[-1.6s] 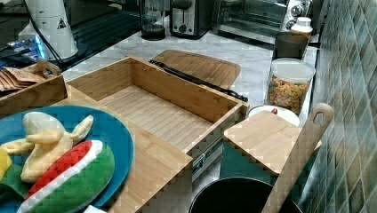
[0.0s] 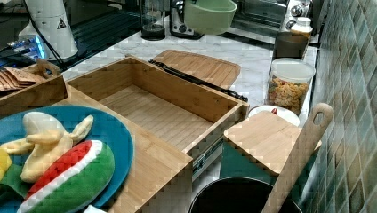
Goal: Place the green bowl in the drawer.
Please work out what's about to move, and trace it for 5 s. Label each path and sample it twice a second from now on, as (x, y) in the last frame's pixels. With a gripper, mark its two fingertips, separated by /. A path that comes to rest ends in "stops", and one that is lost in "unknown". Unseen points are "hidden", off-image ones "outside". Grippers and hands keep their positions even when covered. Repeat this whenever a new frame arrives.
green bowl: (210, 14) (193, 28) (176, 41) (167, 59) (162, 78) (155, 93) (147, 105) (141, 114) stops
robot gripper: (191, 2)/(194, 4) (174, 19)/(177, 21) (157, 36)/(160, 38) (147, 55)/(151, 58) (142, 76)/(146, 79) (135, 90)/(141, 94) (128, 99)/(135, 105) (121, 105)/(131, 114) (119, 100)/(137, 115) (118, 96)/(141, 115) (117, 96)/(140, 115)

